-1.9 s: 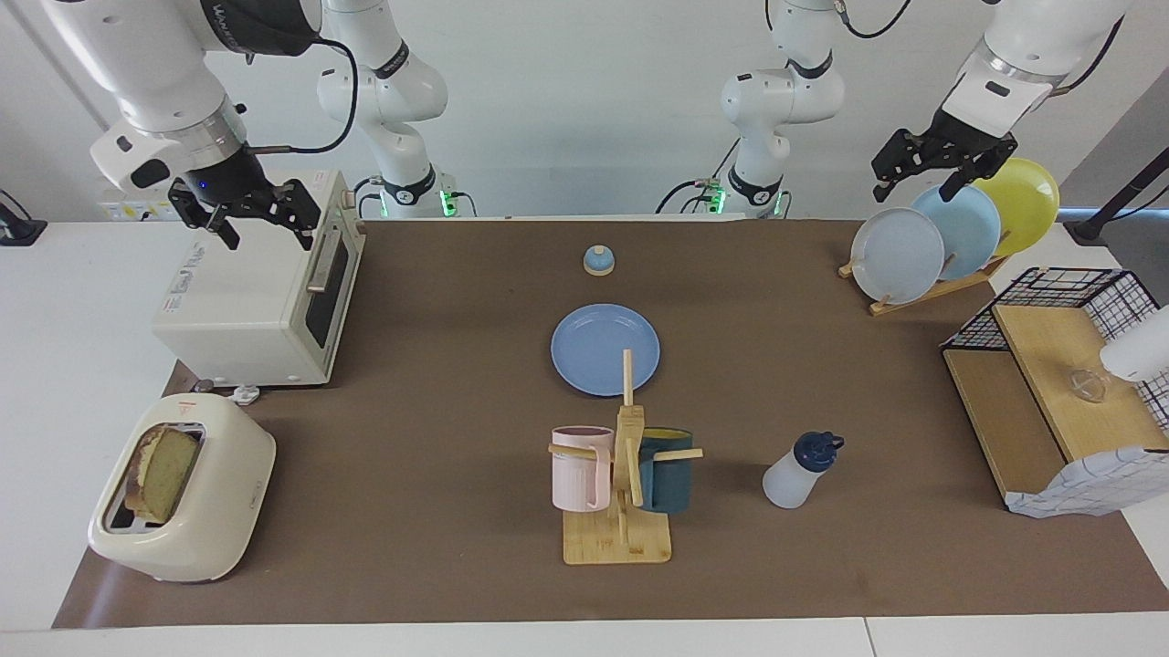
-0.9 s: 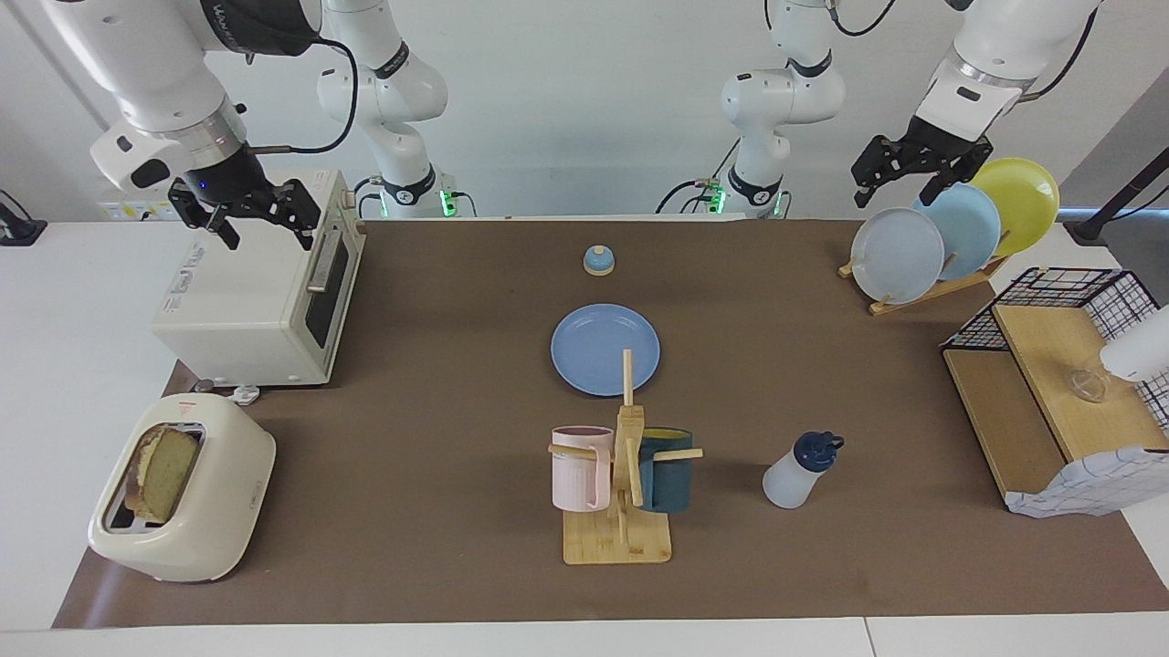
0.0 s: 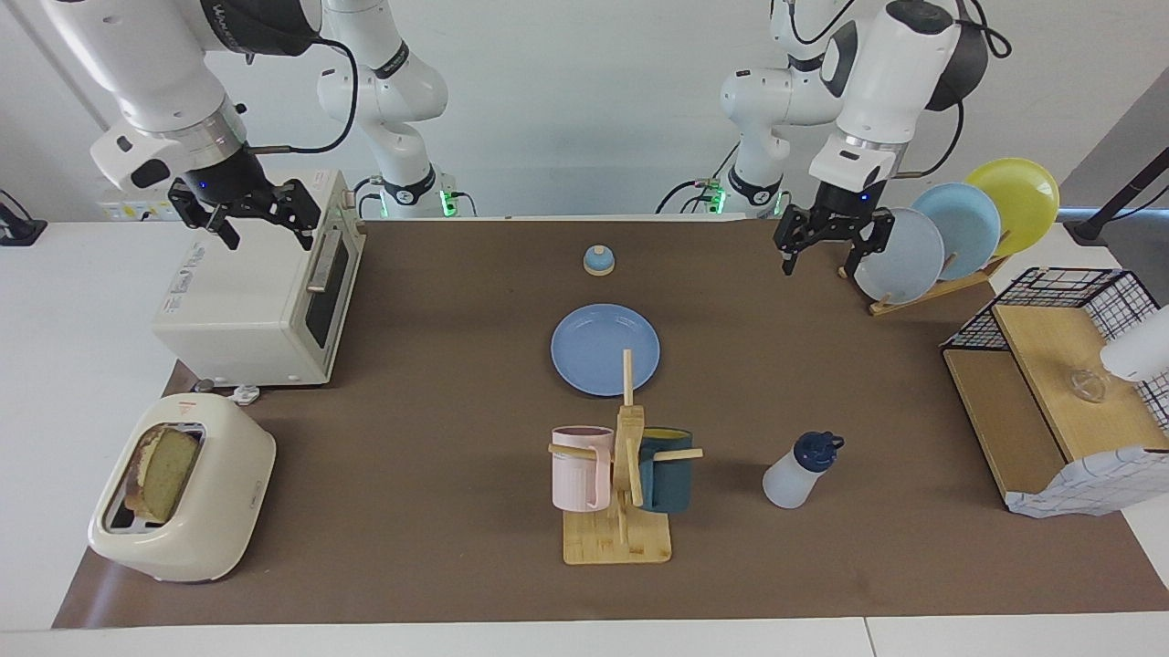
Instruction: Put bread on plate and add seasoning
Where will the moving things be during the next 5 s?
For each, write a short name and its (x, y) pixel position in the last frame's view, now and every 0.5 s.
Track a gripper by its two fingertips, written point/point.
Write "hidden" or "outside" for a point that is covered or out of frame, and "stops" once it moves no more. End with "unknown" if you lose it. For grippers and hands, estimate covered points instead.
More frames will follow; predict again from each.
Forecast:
slice of bread: (163, 478) (163, 478) (163, 478) (163, 478) (163, 478) (163, 478) (163, 478) (163, 478) (160, 467) (198, 406) (385, 316)
robot's left gripper: (794, 268)/(851, 268) (759, 311)/(812, 314) (742, 361)/(793, 364) (749, 385)/(799, 387) (745, 404)/(796, 407) (757, 418)/(809, 422) (761, 432)/(814, 435) (763, 437)/(816, 439) (765, 450)/(819, 451) (775, 465)/(829, 464) (776, 473)/(829, 471)
robot's right gripper: (238, 245)/(307, 246) (237, 247)/(306, 248) (164, 326)/(237, 324) (148, 424)/(222, 418) (110, 433)/(190, 425) (133, 445)/(197, 438) (126, 445)/(190, 437) (147, 447)/(171, 443) (149, 438)/(159, 436) (190, 352)/(197, 350) (373, 267)/(379, 265)

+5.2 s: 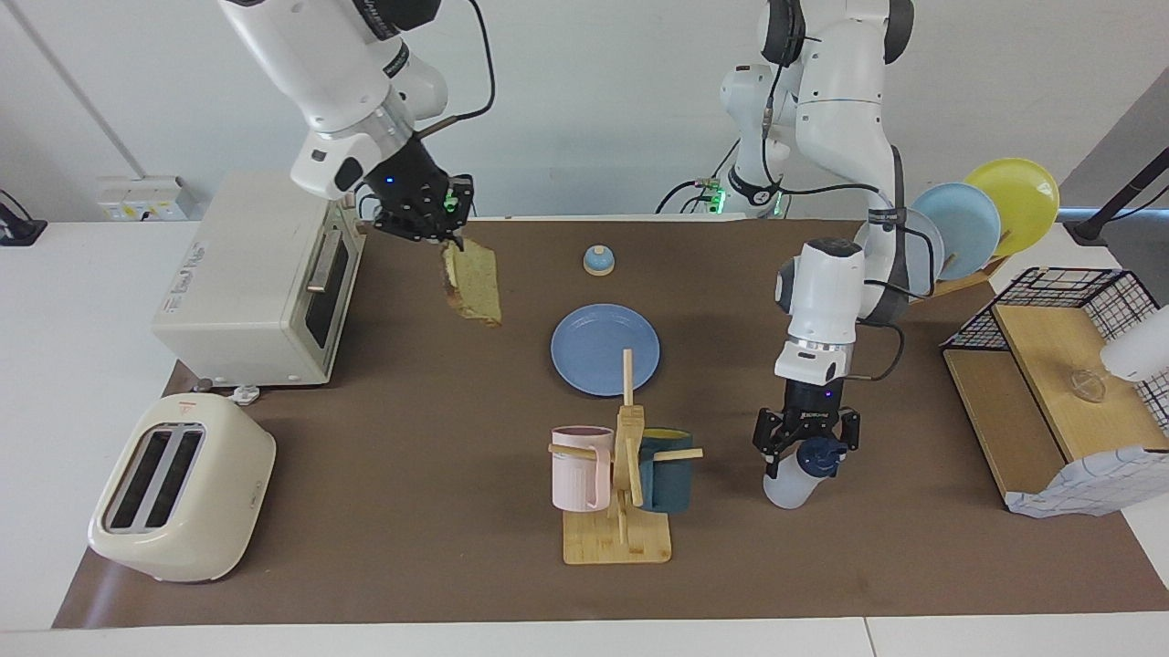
slice of bread: (473, 281) (567, 272) (609, 311) (604, 332) (598, 339) (589, 346) stops
seasoning bottle with blue cap: (802, 473) (804, 475) (806, 478) (810, 480) (827, 467) (826, 418) (810, 367) (794, 317) (785, 259) (768, 208) (734, 174)
robot's left gripper: (777, 474)/(831, 472) (786, 479)/(832, 477) (795, 484)/(824, 482) (808, 487)/(834, 485) (820, 472)/(848, 469) (815, 428)/(844, 425) (790, 376)/(820, 376) (771, 301)/(802, 307) (768, 245)/(797, 257) (754, 201)/(779, 217) (719, 174)/(740, 192)
robot's right gripper: (451, 251)/(456, 249) (563, 242)/(568, 240) (600, 282)/(604, 281) (594, 308)/(598, 306) (582, 316)/(585, 314) (561, 324)/(577, 317) (552, 325)/(596, 304) (543, 332)/(589, 312) (462, 349)/(511, 330) (370, 306)/(428, 289) (298, 280)/(362, 267)

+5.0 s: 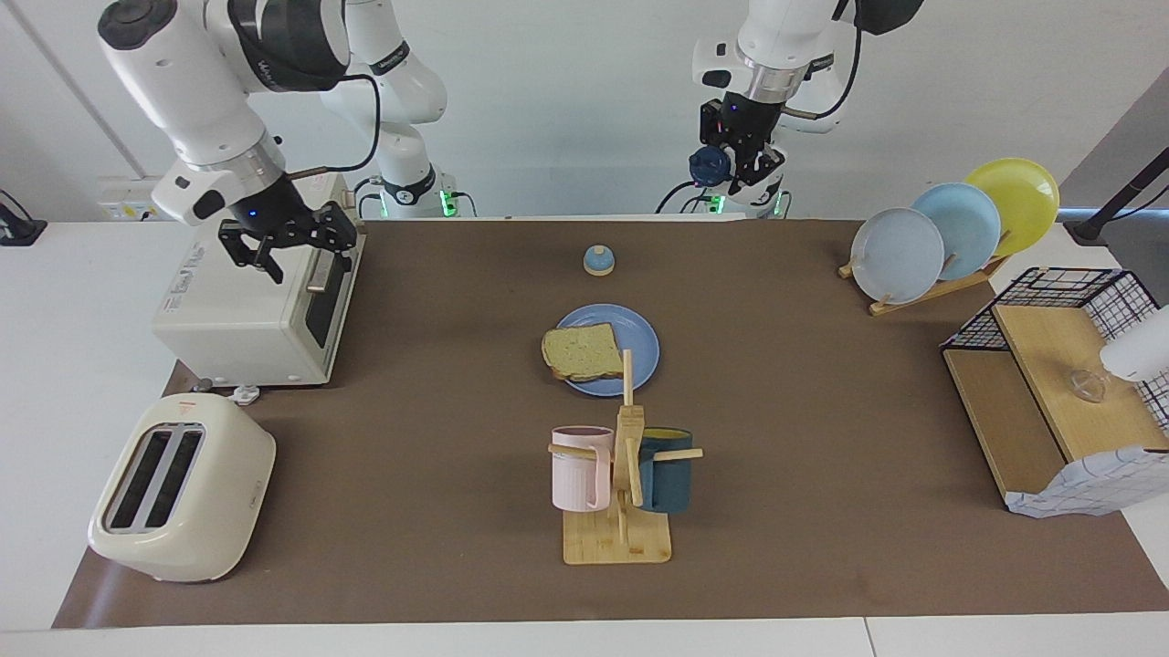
seasoning bottle with blue cap: (731, 172) (728, 162) (732, 153) stops
robot's right gripper: (289, 279)/(352, 268) (233, 248)/(298, 242) (236, 240)/(304, 237) (236, 229)/(305, 225) (230, 230)/(298, 228) (234, 232)/(303, 229) (263, 231)/(327, 223) (402, 197)/(458, 178) (603, 135)/(655, 114) (659, 126)/(700, 109) (669, 131)/(705, 115)

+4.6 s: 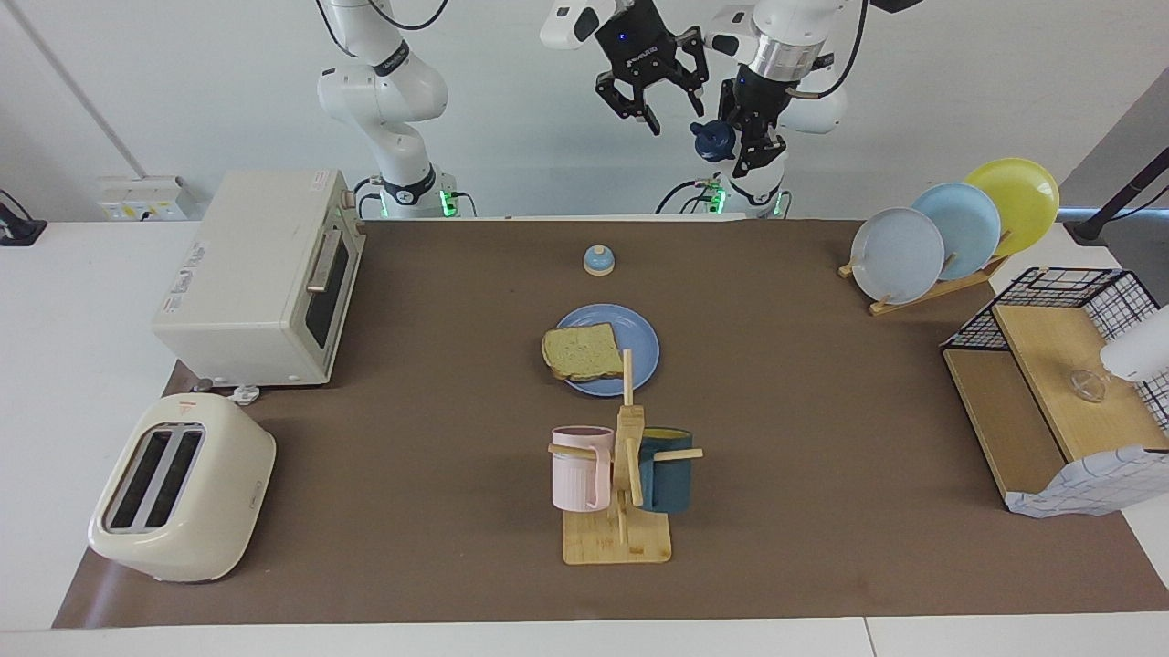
robot's right gripper: (660, 131)/(700, 113) (671, 131)/(704, 116) (678, 130)/(698, 121) (682, 135)/(702, 125) (683, 138)/(700, 130) (679, 143)/(699, 134) (679, 144)/(696, 136) (684, 143)/(691, 140) (675, 158)/(679, 156) stops

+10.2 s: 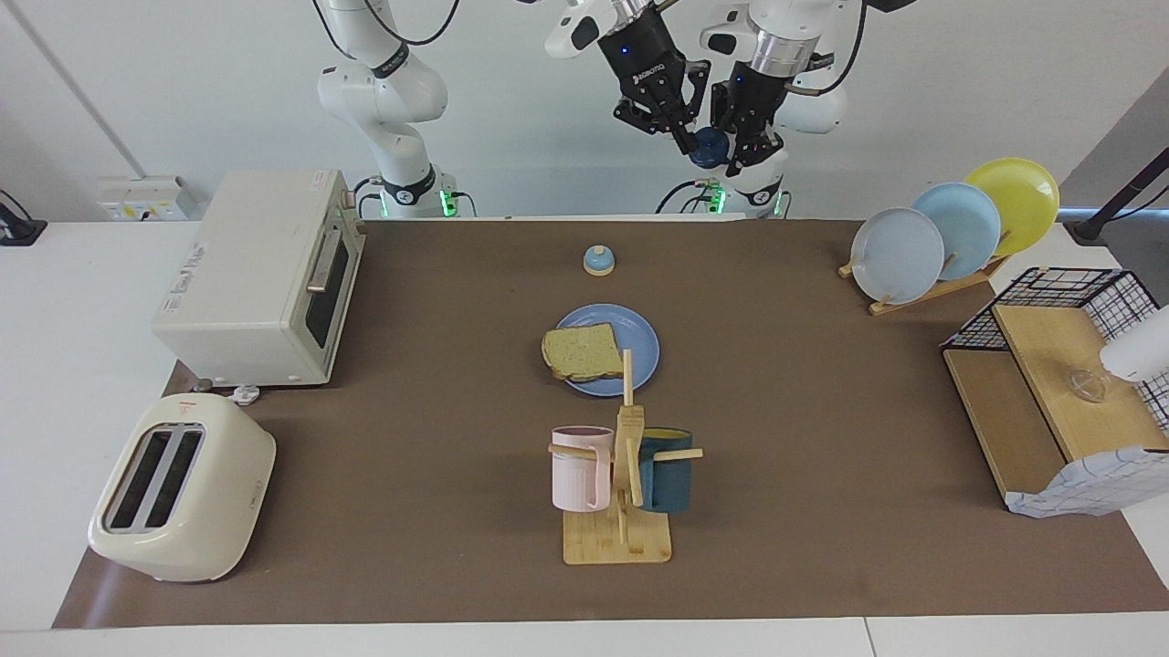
seasoning bottle with blue cap: (734, 150) (729, 150) (729, 150) (728, 150) (726, 152) (719, 165) (713, 201) (712, 243) (685, 264) (667, 275) (665, 287)
robot's left gripper: (722, 156)/(734, 171) (719, 155)/(730, 170) (717, 155)/(728, 169) (717, 155)/(728, 170) (717, 155)/(728, 170) (708, 167)/(721, 180) (702, 210)/(715, 223) (702, 242)/(716, 254) (673, 274)/(685, 286) (662, 276)/(673, 286) (659, 284)/(670, 294)
robot's right gripper: (690, 151)/(694, 150) (693, 150)/(697, 148) (682, 154)/(709, 142) (628, 177)/(692, 149) (483, 232)/(547, 214) (353, 228)/(421, 226) (264, 213)/(333, 217) (254, 215)/(323, 218) (265, 215)/(335, 217) (259, 215)/(328, 218) (238, 234)/(308, 235)

